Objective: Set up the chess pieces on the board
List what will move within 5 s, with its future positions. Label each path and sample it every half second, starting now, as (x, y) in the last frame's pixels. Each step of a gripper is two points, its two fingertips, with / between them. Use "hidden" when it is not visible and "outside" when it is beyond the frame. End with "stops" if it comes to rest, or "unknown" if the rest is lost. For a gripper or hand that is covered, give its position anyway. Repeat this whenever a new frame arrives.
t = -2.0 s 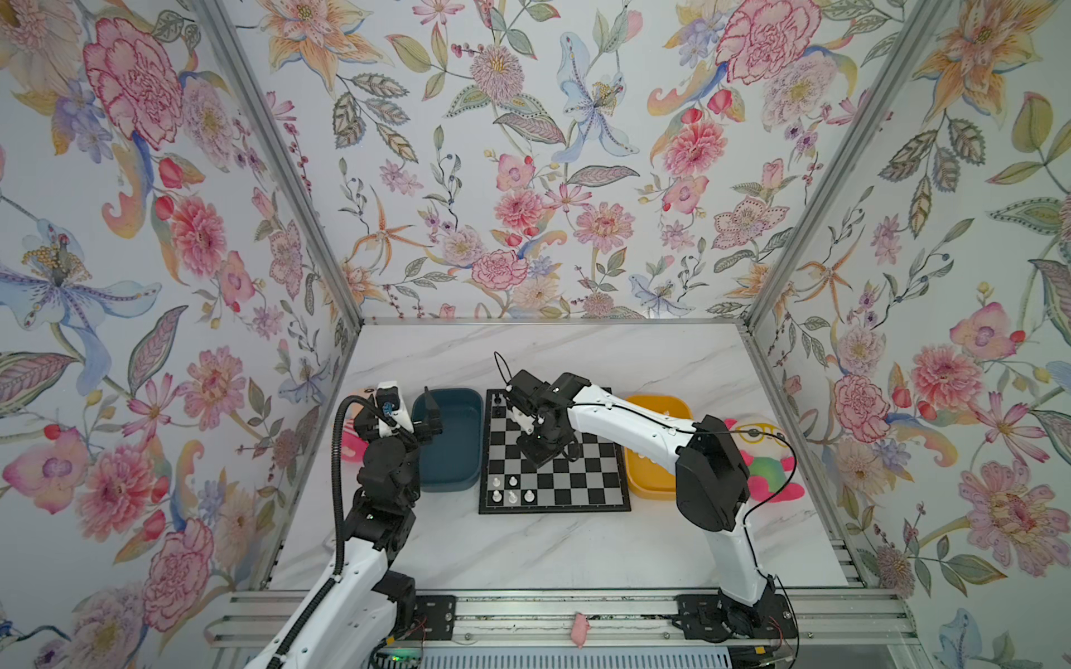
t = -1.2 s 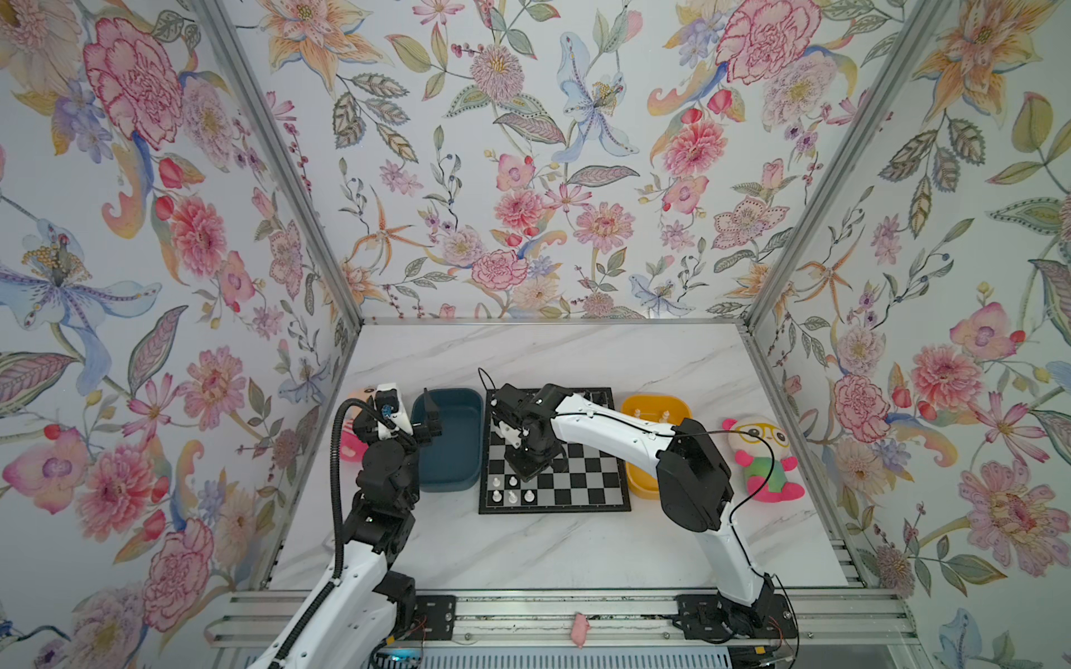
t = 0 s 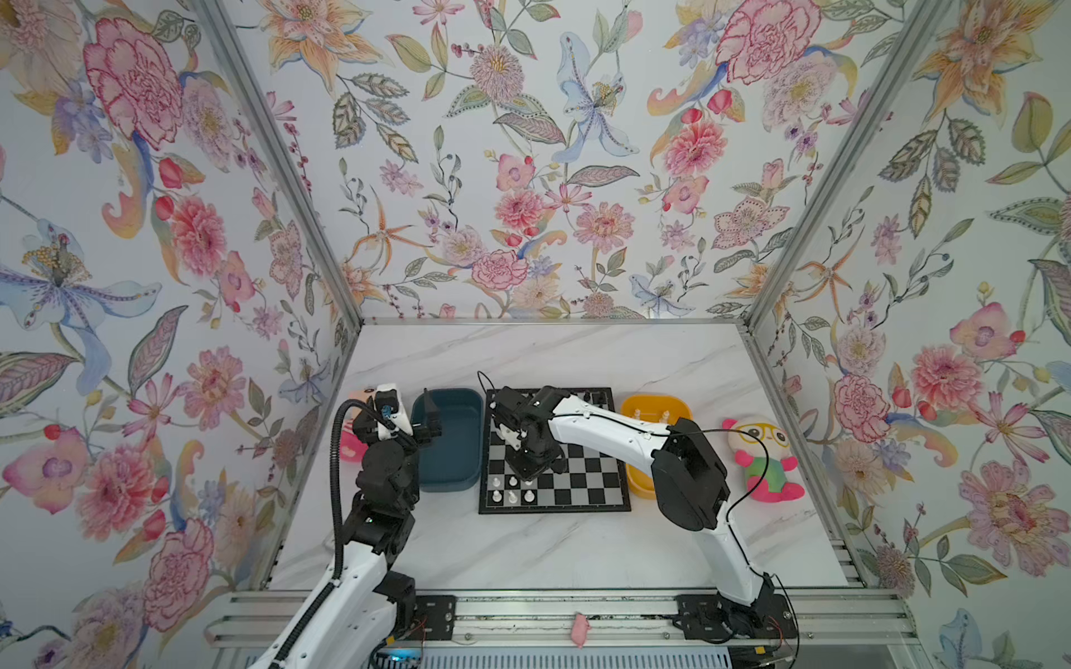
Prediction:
robot's right gripper: (524, 478)/(531, 472) (563, 429)/(572, 425) (631, 423)/(640, 421) (649, 427)/(656, 426) (648, 432)/(655, 432) (649, 434)/(656, 434) (648, 436)/(655, 435) (649, 437)/(652, 437) (649, 437)/(652, 437) (649, 433)/(651, 433) (642, 425)/(644, 425)

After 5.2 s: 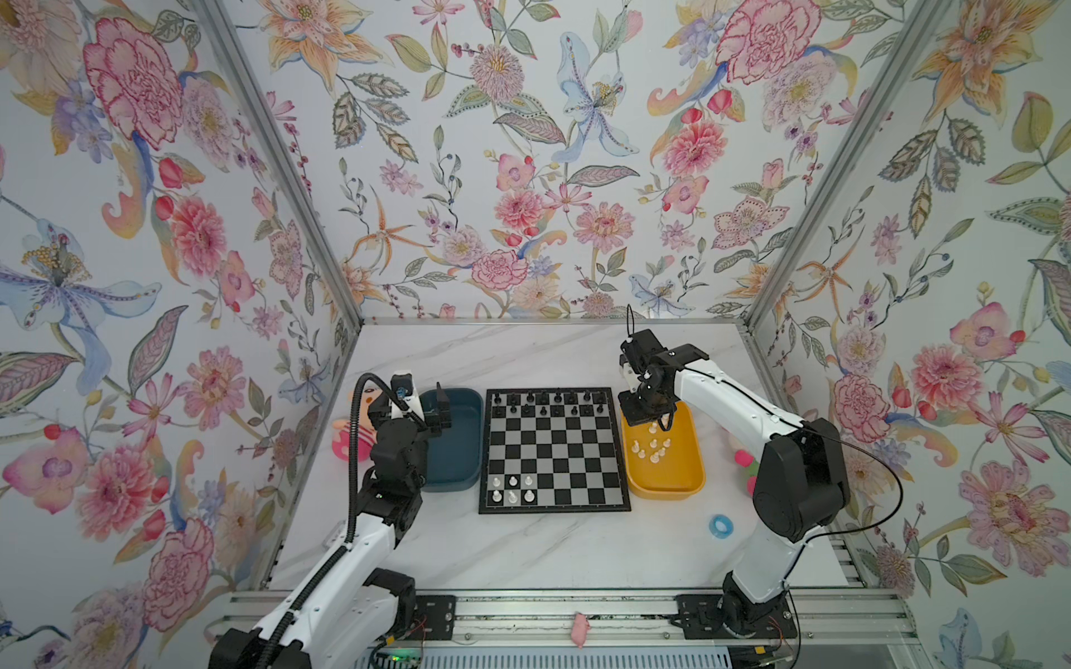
robot's right gripper: (634, 419)/(636, 418) (587, 436)/(589, 435) (553, 471)/(555, 470) (547, 479)/(549, 477) (546, 480)/(548, 478) (543, 482)/(551, 475) (568, 443)/(578, 437) (637, 417)/(648, 415) stops

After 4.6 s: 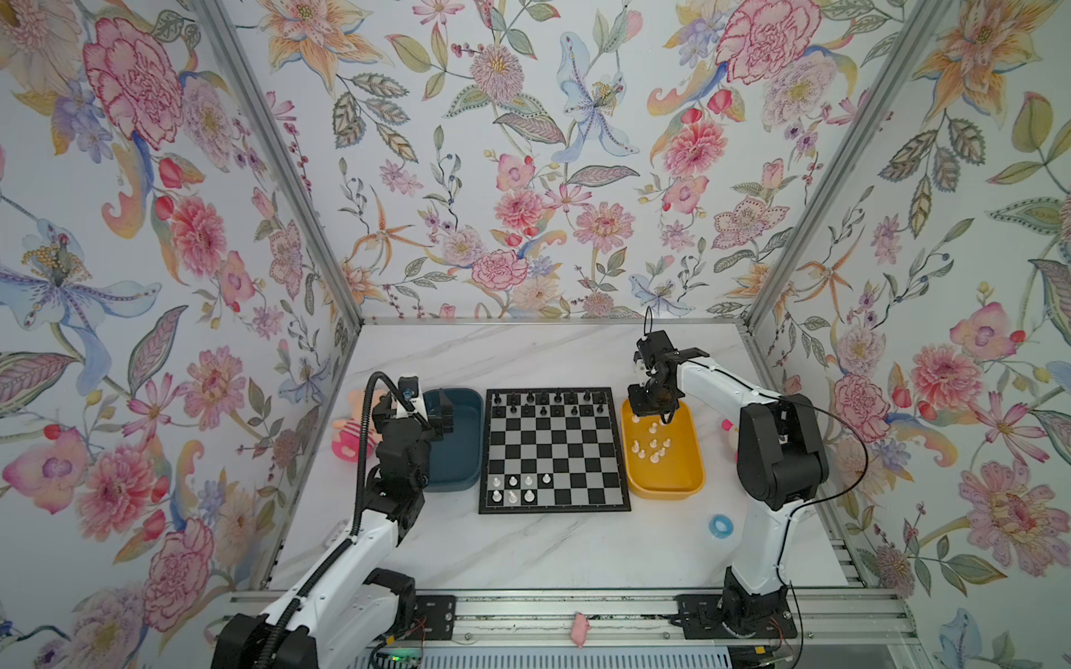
white queen: (638, 416) (638, 416) (636, 415) hidden hidden hidden (547, 495) stops
robot's right gripper: (635, 412)/(646, 411) (635, 414)/(643, 413) (634, 410)/(638, 410) (636, 407)/(639, 406) (612, 418)/(616, 417) (564, 465)/(567, 463) (548, 486)/(551, 483) (546, 492)/(550, 489) (545, 492)/(548, 489) (540, 494)/(549, 488) (543, 484)/(555, 476)

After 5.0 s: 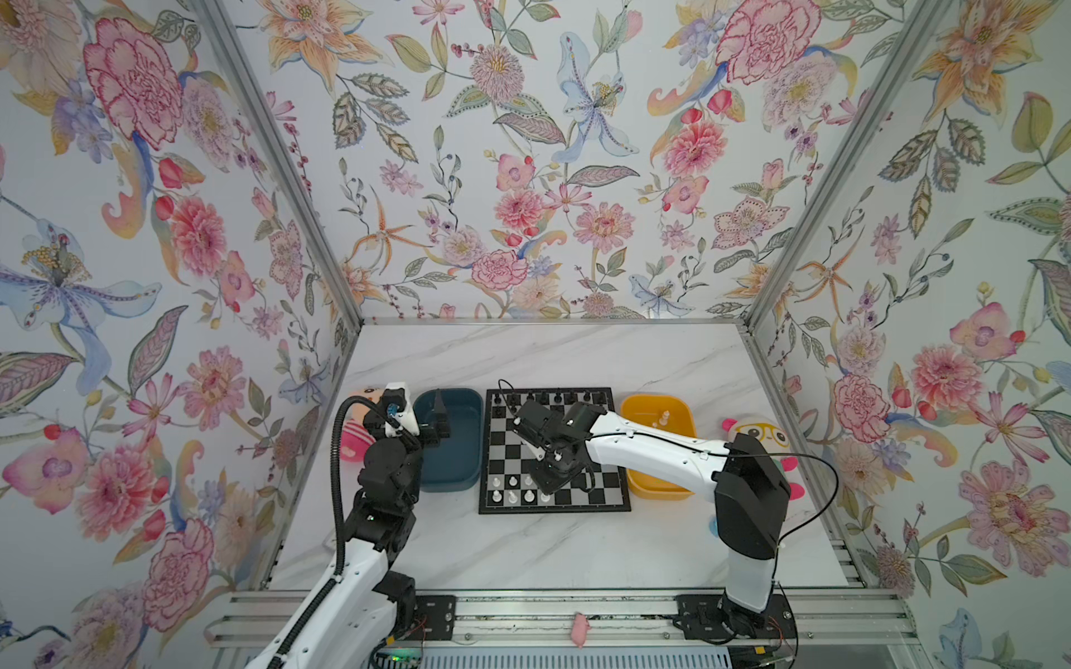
robot's left gripper: (390, 394)/(439, 391) (393, 396)/(442, 393) (399, 393)/(446, 391) (410, 384)/(456, 385) (420, 384)/(466, 390) (448, 387)/(489, 403) (454, 389)/(494, 406) stops
robot's right gripper: (543, 484)/(555, 476) (607, 418)/(620, 413) (654, 407)/(667, 406) (661, 408)/(673, 407) (659, 414)/(671, 413) (661, 413)/(669, 413) (663, 414)/(667, 413) (657, 414)/(661, 414) (635, 417)/(639, 415) (597, 449)/(601, 447) (570, 475)/(573, 472)

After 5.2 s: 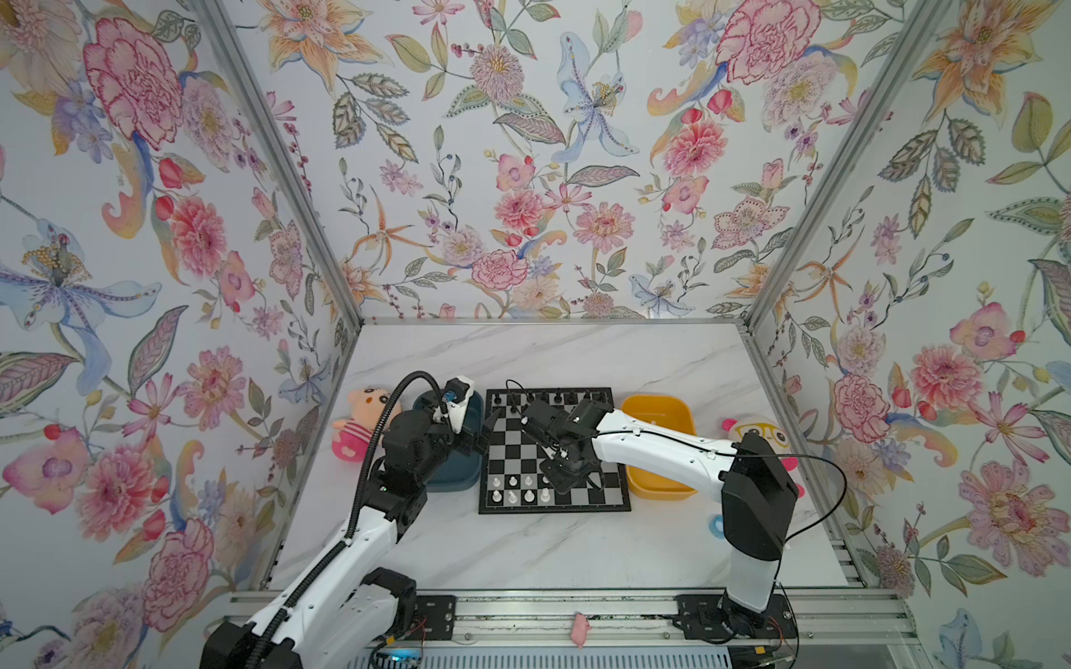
robot's right gripper: (564, 478)/(568, 476) (562, 486)/(565, 483) (559, 490)/(566, 485) (556, 491)/(567, 482) (569, 461)/(583, 454) (623, 423)/(636, 419) (646, 420)/(655, 418) (654, 436)/(663, 435) (651, 439)/(659, 438) stops

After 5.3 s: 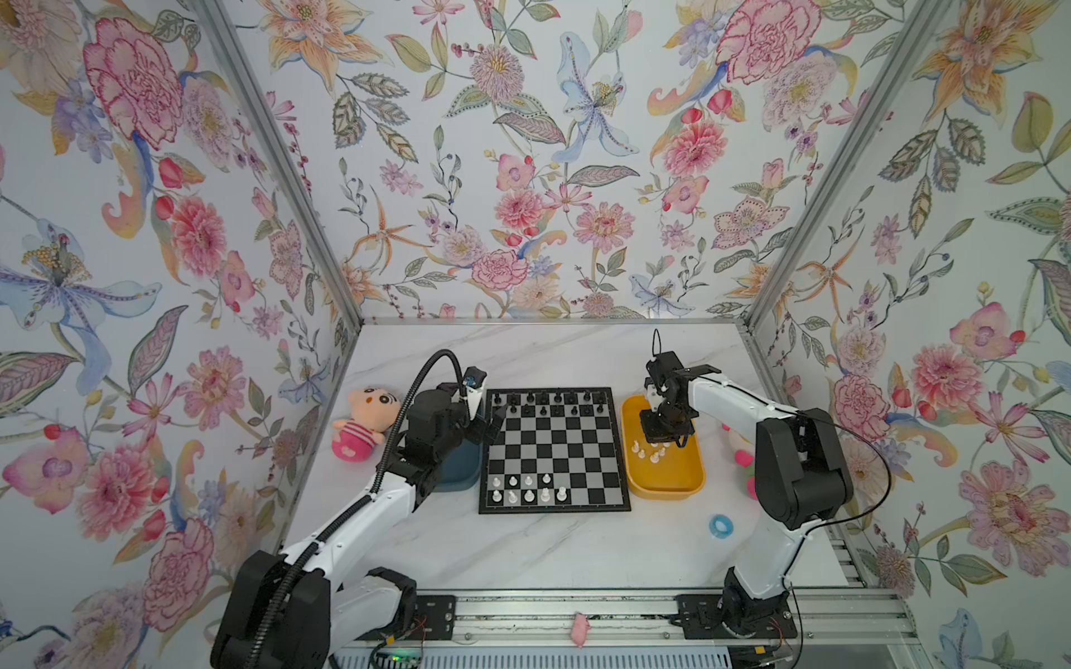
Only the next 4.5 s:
white pawn: (654, 443) hidden hidden (566, 472) stops
robot's right gripper: (653, 441)/(655, 440) (618, 416)/(621, 416) (571, 458)/(573, 457) (563, 469)/(565, 468) (562, 475)/(564, 474) (562, 477)/(564, 476) (559, 479)/(567, 475) (573, 450)/(583, 446) (637, 429)/(645, 428) (659, 446)/(667, 446)

